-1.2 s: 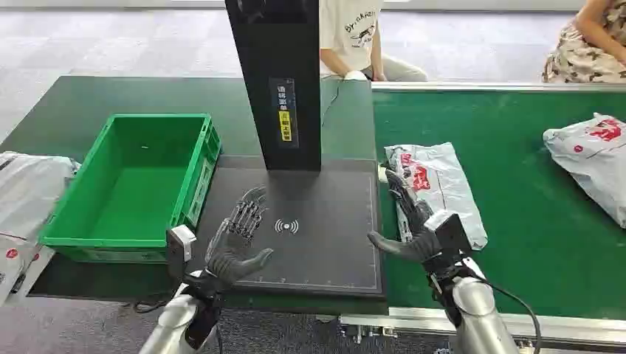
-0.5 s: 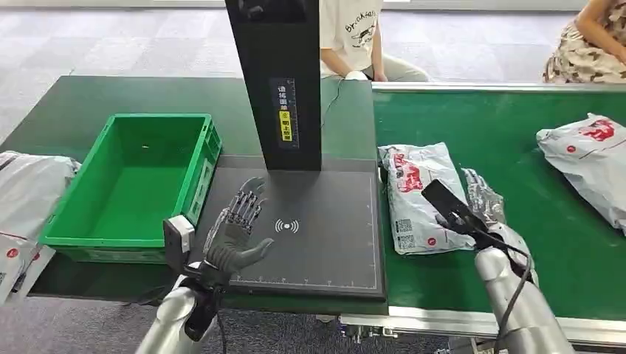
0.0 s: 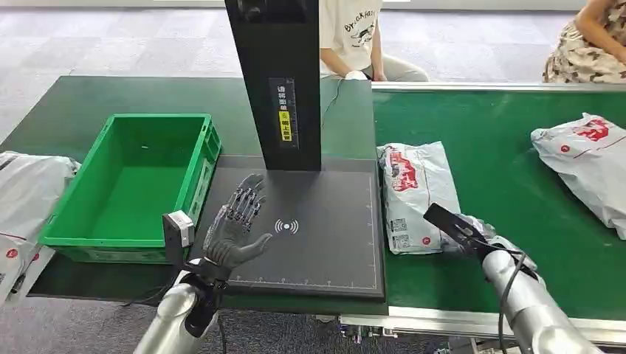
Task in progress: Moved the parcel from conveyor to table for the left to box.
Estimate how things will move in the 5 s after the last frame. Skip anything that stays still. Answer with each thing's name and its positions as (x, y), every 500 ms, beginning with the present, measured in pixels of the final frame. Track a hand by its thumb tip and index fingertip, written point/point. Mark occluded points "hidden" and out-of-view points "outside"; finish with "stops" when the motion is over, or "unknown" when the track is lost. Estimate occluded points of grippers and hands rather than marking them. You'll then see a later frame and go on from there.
small white parcel with red print: (421, 199) (425, 191) (438, 181) (408, 168) (317, 204) (299, 223) (301, 235) (304, 236) (302, 233) (277, 216) (216, 179)
large white parcel with red print: (590, 169) (587, 170) (583, 170) (578, 170) (574, 170) (571, 170) (567, 170) (563, 170) (560, 171) (556, 171) (553, 170)
left robot hand: (271, 236)/(261, 175) (268, 241)/(256, 181) (265, 243)/(252, 183) (263, 227)/(249, 165) (255, 200)/(237, 143) (257, 201)/(237, 144) (262, 208)/(242, 153) (301, 249)/(279, 199) (304, 240)/(288, 205) (280, 221)/(268, 197) (218, 185)/(203, 165)
right robot hand: (442, 238)/(456, 214) (448, 214)/(468, 189) (459, 185)/(481, 161) (423, 152)/(439, 134) (324, 199)/(338, 183) (312, 211)/(324, 173) (326, 210)/(335, 144) (386, 193)/(413, 125) (407, 196)/(439, 131) (422, 199)/(457, 135) (426, 200)/(463, 137)

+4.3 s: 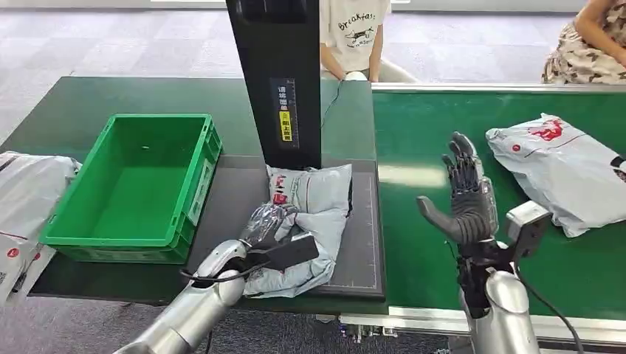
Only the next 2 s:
small white parcel with red print: (301, 231) (240, 194) (179, 156) (140, 182) (116, 198)
left robot hand: (305, 235)/(293, 209) (243, 199)/(229, 178) (180, 164)/(164, 147) (157, 187)/(139, 163) (143, 200)/(123, 173)

